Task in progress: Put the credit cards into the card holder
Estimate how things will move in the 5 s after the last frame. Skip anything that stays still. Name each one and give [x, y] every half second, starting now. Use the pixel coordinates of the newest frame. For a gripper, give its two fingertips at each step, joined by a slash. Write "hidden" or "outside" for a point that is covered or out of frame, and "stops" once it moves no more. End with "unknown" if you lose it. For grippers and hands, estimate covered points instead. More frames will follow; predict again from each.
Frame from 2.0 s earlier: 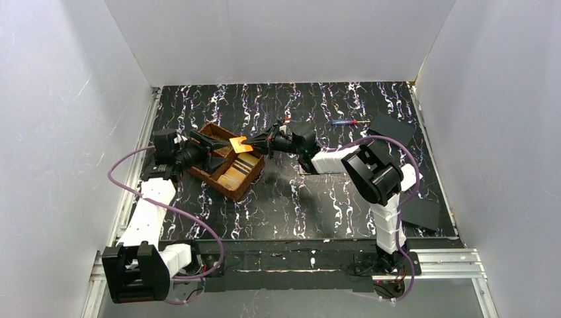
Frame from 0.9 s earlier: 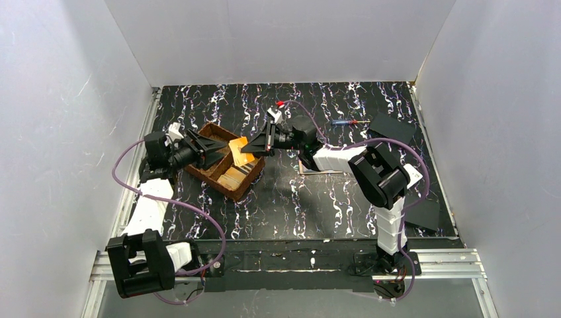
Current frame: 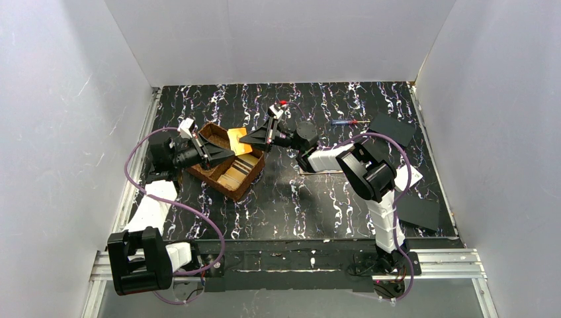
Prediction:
orange credit card: [239, 141] [239, 154] [238, 149] [236, 143] [262, 142] [300, 145] [328, 161] [330, 173] stops
robot's left gripper: [234, 154]/[234, 154] [230, 164]/[230, 164] [218, 170]/[218, 170] [234, 154]/[234, 154] [259, 155]/[259, 155] [276, 163]/[282, 159] [308, 159]/[312, 157] [316, 165]/[317, 164] [310, 164]/[311, 164] stops
robot's right gripper: [240, 140]/[240, 140] [240, 146]/[242, 153] [239, 152]/[246, 158] [260, 151]/[263, 158] [271, 141]/[270, 142] [314, 140]/[314, 140] [335, 166]/[335, 166] stops

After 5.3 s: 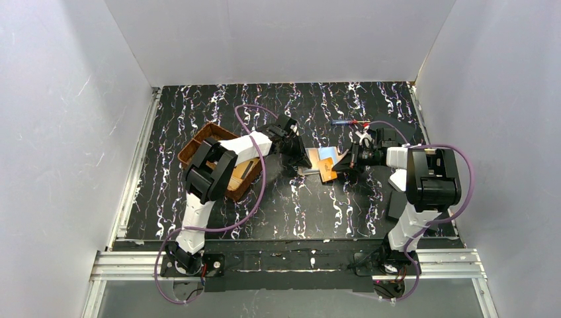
orange credit card: [328, 170] [324, 165] [321, 161] [317, 156] [315, 156] [313, 157] [311, 158] stops
robot's left gripper: [309, 165]/[309, 165] [308, 165]/[308, 165] [306, 164]/[306, 164] [306, 164]/[306, 164] [305, 164]/[305, 164] [300, 162]/[303, 162] [289, 160]/[289, 160] [294, 161]/[295, 161] [270, 145]/[280, 143] [215, 179]/[230, 170] [203, 189]/[219, 181]
robot's right gripper: [333, 168]/[333, 168] [333, 163]/[333, 163] [328, 162]/[328, 162] [325, 156]/[325, 156] [322, 156]/[322, 156] [318, 154]/[321, 156] [319, 156]/[322, 157] [313, 155]/[315, 157] [302, 137]/[315, 137] [239, 147]/[256, 139] [231, 160]/[254, 158]

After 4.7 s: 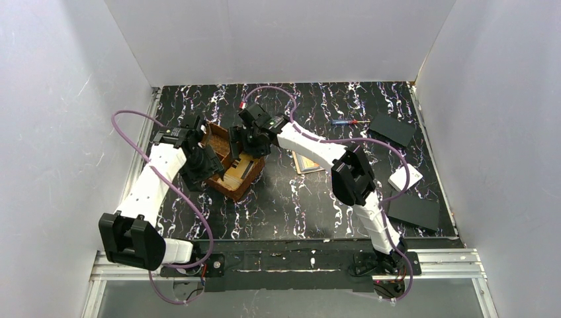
orange credit card: [241, 167] [243, 170] [245, 175] [247, 177] [247, 177] [247, 177] [247, 177] [247, 177] [243, 176] [237, 176] [235, 177]
brown wicker basket: [224, 162] [229, 162] [236, 162] [241, 162] [243, 161] [244, 161] [244, 161] [244, 161] [239, 159] [233, 157] [232, 157]
robot's left gripper: [204, 190]/[221, 181] [190, 176]/[212, 167] [211, 188]/[225, 182] [219, 193]/[230, 187] [218, 194]/[229, 187] [217, 192]/[226, 187] [220, 191]/[228, 187] [224, 197]/[228, 195] [226, 199]/[227, 198] [210, 181]/[215, 175] [214, 174]/[218, 168]
robot's right gripper: [230, 159]/[252, 157] [232, 166]/[256, 166] [246, 176]/[264, 172] [239, 173]/[262, 173] [241, 173]/[264, 173] [240, 177]/[261, 171] [234, 179]/[245, 177] [237, 177]/[246, 176] [232, 180]/[240, 180] [223, 176]/[227, 176] [225, 173]/[233, 174]

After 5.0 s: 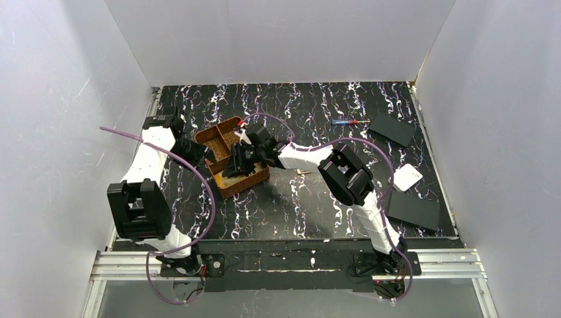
orange credit card: [235, 177] [234, 175] [233, 173] [234, 172] [233, 175] [241, 172] [258, 162] [276, 151] [295, 141] [315, 132] [325, 129]
robot's left gripper: [212, 174]/[217, 167] [214, 177]/[220, 169] [219, 180]/[220, 179] [222, 181]/[222, 181] [220, 184]/[220, 184] [220, 184]/[220, 184] [222, 184]/[222, 184] [213, 193]/[221, 186] [204, 176]/[218, 164] [288, 150]/[301, 144] [315, 134]/[320, 128]
robot's right gripper: [222, 174]/[228, 175] [226, 173]/[235, 173] [225, 171]/[236, 170] [223, 175]/[232, 174] [225, 176]/[229, 176] [218, 177]/[222, 179] [225, 183]/[225, 183] [229, 166]/[229, 166] [265, 149]/[265, 149] [329, 149]/[329, 149] [331, 130]/[331, 130]

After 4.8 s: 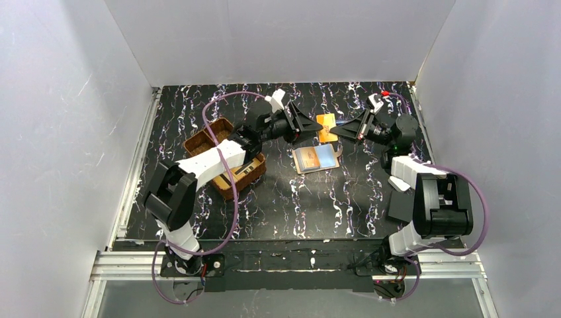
orange credit card: [327, 127] [323, 131] [317, 145] [312, 159] [313, 160] [314, 158] [314, 156] [316, 156] stops
robot's left gripper: [316, 133]/[321, 128] [322, 130]/[322, 130] [312, 146]/[312, 146] [311, 160]/[311, 160] [311, 162]/[311, 162] [313, 160]/[313, 160] [313, 156]/[313, 156] [315, 157]/[315, 157] [310, 157]/[320, 155] [305, 158]/[314, 157] [312, 159]/[320, 157]
robot's right gripper: [331, 129]/[331, 129] [330, 131]/[329, 134] [336, 144]/[342, 148] [332, 154]/[334, 155] [331, 158]/[333, 159] [330, 159]/[332, 159] [329, 159]/[331, 159] [328, 157]/[332, 159] stops

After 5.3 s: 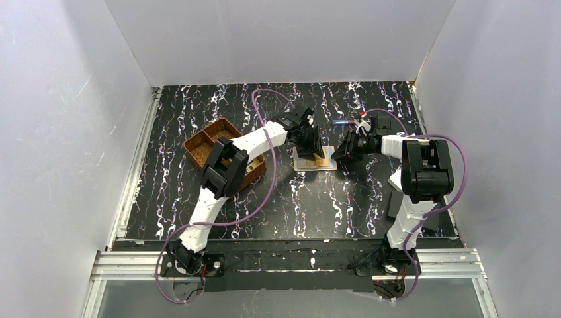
robot's left gripper: [316, 158]/[322, 157] [321, 160]/[325, 159] [321, 161]/[324, 160] [321, 161]/[324, 160] [321, 161]/[324, 160] [321, 161]/[324, 160] [317, 162]/[323, 161] [308, 162]/[314, 161] [297, 150]/[303, 148] [283, 149]/[290, 148] [267, 155]/[275, 153]
robot's right gripper: [332, 156]/[335, 158] [333, 155]/[336, 158] [331, 157]/[334, 159] [335, 160]/[339, 162] [333, 160]/[336, 162] [329, 156]/[331, 158] [324, 155]/[327, 157] [316, 154]/[319, 156] [309, 152]/[312, 154] [310, 155]/[317, 159] [311, 161]/[316, 162]

